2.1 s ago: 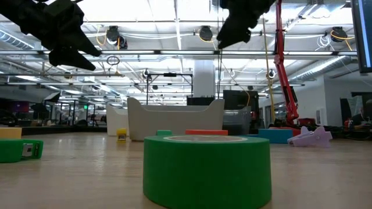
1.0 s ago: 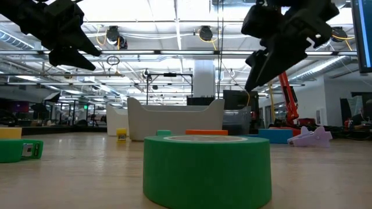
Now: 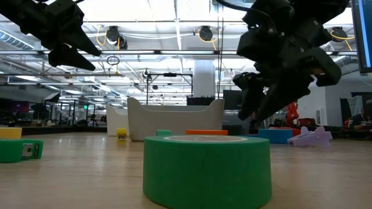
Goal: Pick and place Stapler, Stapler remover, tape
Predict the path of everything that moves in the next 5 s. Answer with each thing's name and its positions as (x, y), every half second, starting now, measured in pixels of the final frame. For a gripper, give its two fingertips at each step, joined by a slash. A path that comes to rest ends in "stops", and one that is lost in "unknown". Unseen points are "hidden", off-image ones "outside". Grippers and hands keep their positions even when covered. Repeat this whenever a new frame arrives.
small blue stapler: (251, 141) (251, 141) (251, 141) (252, 141) (258, 74) hidden hidden hidden hidden hidden hidden
robot's right gripper: (256, 122)/(240, 121) (260, 142)/(243, 139) (253, 148)/(239, 145) (252, 147)/(247, 146) (251, 75)/(248, 77) (213, 39)/(214, 40) (204, 81)/(205, 81) (189, 91)/(190, 91) (189, 103)/(190, 103) (189, 109)/(190, 109) (189, 109)/(190, 109)

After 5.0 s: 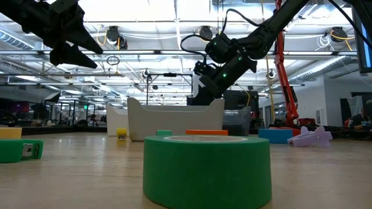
robot's left gripper: (99, 66)/(103, 52) (99, 66)/(103, 52) (103, 59)/(106, 41) (112, 63)/(113, 41) (121, 82)/(134, 57) (105, 85)/(126, 63) (92, 114)/(122, 108) (95, 129)/(128, 126) (98, 136)/(132, 133) stops
robot's right gripper: (189, 109)/(190, 109) (188, 108)/(191, 109) (207, 63)/(208, 67) (260, 51)/(259, 57) (273, 40)/(270, 48) (273, 41)/(270, 49) stops

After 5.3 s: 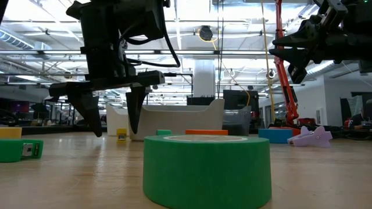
yellow staple remover: (121, 135) (121, 135) (121, 135) (121, 135) (120, 135) (117, 135) (109, 135) (113, 107) (149, 65) (172, 52) (193, 53)
robot's left gripper: (99, 136)/(132, 133) (92, 135)/(126, 134) (94, 135)/(127, 133) (92, 135)/(126, 134) (88, 138)/(123, 137) (92, 139)/(120, 138) (102, 138)/(111, 138) (102, 118)/(111, 118) (149, 66)/(154, 62) (177, 55)/(180, 51) (193, 57)/(196, 53)
robot's right gripper: (272, 44)/(270, 51) (272, 44)/(270, 51) (272, 44)/(270, 51) (272, 44)/(270, 51) (272, 43)/(270, 51) (272, 46)/(270, 53) (272, 46)/(270, 53) (272, 46)/(270, 53) (272, 46)/(270, 53) (272, 45)/(270, 52) (268, 36)/(266, 42)

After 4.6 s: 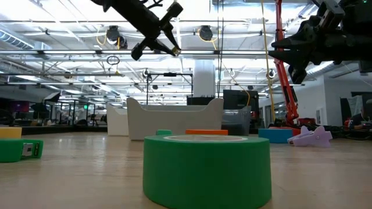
yellow staple remover: (176, 51) (197, 54) (224, 43) (235, 30) (237, 28) (235, 29) (235, 29) (234, 30) (234, 32) (232, 38) (213, 56)
robot's left gripper: (177, 54)/(180, 50) (198, 57)/(201, 52) (228, 45)/(231, 40) (234, 33)/(237, 28) (236, 30)/(238, 25) (235, 30)/(237, 25) (235, 30)/(237, 25) (235, 30)/(237, 24) (232, 40)/(237, 25) (197, 81)/(205, 70) (166, 60)/(174, 52)
robot's right gripper: (271, 46)/(269, 53) (267, 30)/(265, 36) (252, 32)/(252, 42) (240, 24)/(241, 42) (235, 21)/(234, 40) (235, 24)/(234, 37) (235, 26)/(235, 31) (235, 26)/(235, 30) (235, 28)/(235, 32) (234, 33)/(234, 37) (214, 46)/(214, 48)

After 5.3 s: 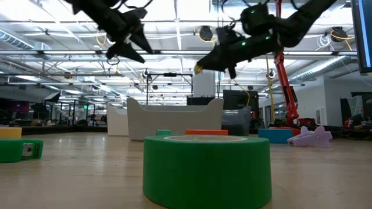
yellow staple remover: (199, 69) (189, 98) hidden hidden hidden hidden hidden hidden hidden hidden hidden
robot's left gripper: (146, 62)/(154, 54) (130, 66)/(137, 57) (130, 67)/(137, 59) (131, 65)/(137, 57) (127, 67)/(132, 56) (126, 64)/(131, 54) (126, 64)/(131, 53) (126, 64)/(132, 52) (127, 47)/(129, 31) (95, 52)/(98, 32) (31, 88)/(12, 69)
robot's right gripper: (198, 65)/(199, 67) (188, 93)/(189, 95) (193, 106)/(195, 107) (192, 103)/(194, 104) (190, 109)/(192, 110) (190, 112)/(193, 114) (186, 77)/(188, 80) (211, 57)/(211, 60) (238, 54)/(236, 58) (259, 54)/(257, 59) (268, 48)/(266, 53)

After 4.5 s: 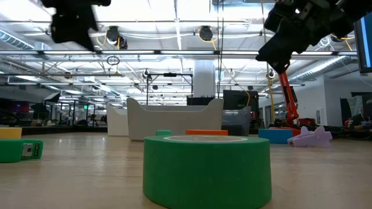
small green stapler: (17, 150) (17, 150) (17, 150) (17, 150) (17, 150) (17, 150) (17, 150) (17, 150) (17, 150) (20, 150) (67, 119)
robot's left gripper: (95, 52)/(98, 32) (31, 88)/(12, 69) (60, 93)/(50, 79) (84, 83)/(61, 73) (64, 49)/(2, 31) (65, 55)/(8, 39) (48, 112)/outside (39, 127)/outside (37, 145)/outside (40, 154)/(3, 160) (72, 139)/(61, 140)
robot's right gripper: (259, 54)/(257, 59) (268, 48)/(266, 53) (287, 53)/(285, 58) (288, 62)/(286, 66) (284, 67)/(282, 71) stops

